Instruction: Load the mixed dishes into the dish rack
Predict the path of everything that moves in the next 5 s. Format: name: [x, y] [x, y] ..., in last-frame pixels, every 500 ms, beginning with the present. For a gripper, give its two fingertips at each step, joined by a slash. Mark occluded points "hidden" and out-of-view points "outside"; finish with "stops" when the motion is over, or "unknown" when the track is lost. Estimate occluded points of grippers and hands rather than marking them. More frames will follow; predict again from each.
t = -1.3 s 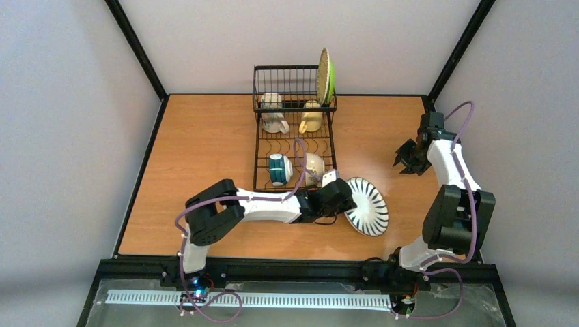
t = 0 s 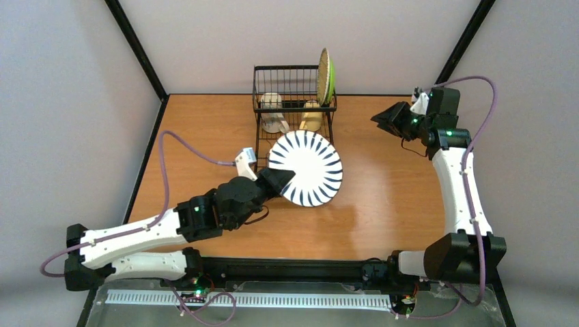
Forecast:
white plate with blue stripes: [306, 168] [288, 157] [281, 153] [285, 152] [283, 144] [275, 133] [271, 116] hidden hidden hidden hidden
left gripper: [295, 173]/[291, 178] [278, 164]/[275, 169] [272, 161]/[269, 165] [276, 160]/[271, 164] [274, 153]/[270, 158] [243, 148]/[244, 157] [220, 144]/[223, 154] [213, 144]/[215, 154] [214, 147]/[214, 156] [215, 150]/[214, 159] [216, 154]/[214, 161]
right gripper: [371, 118]/[377, 126] [335, 130]/[340, 135] [317, 139]/[320, 143] [308, 154]/[311, 157] [298, 149]/[302, 153] [291, 139]/[294, 142] [286, 121]/[290, 125] [284, 107]/[289, 111] [285, 99]/[290, 102] [286, 91]/[291, 93] [294, 89]/[299, 90]

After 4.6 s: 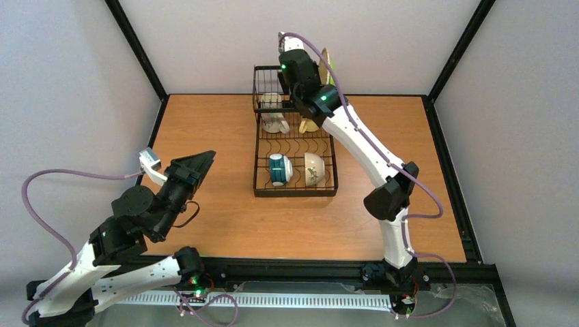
left gripper: [215, 151]/[214, 159] [216, 155]/[214, 162] [216, 158]/[214, 165] [216, 160]/[214, 167] [215, 161]/[214, 167] [218, 161]/[215, 167] [220, 162]/[218, 167] [224, 163]/[221, 168] [230, 150]/[228, 156] [247, 119]/[250, 130] [238, 118]/[241, 128]
right gripper: [286, 89]/[291, 91] [296, 88]/[301, 89] [305, 87]/[311, 87] [310, 87]/[315, 87] [310, 87]/[316, 87] [311, 85]/[317, 85] [312, 83]/[321, 83] [319, 84]/[329, 84] [350, 98]/[360, 100] [395, 119]/[403, 123] [388, 125]/[395, 130]

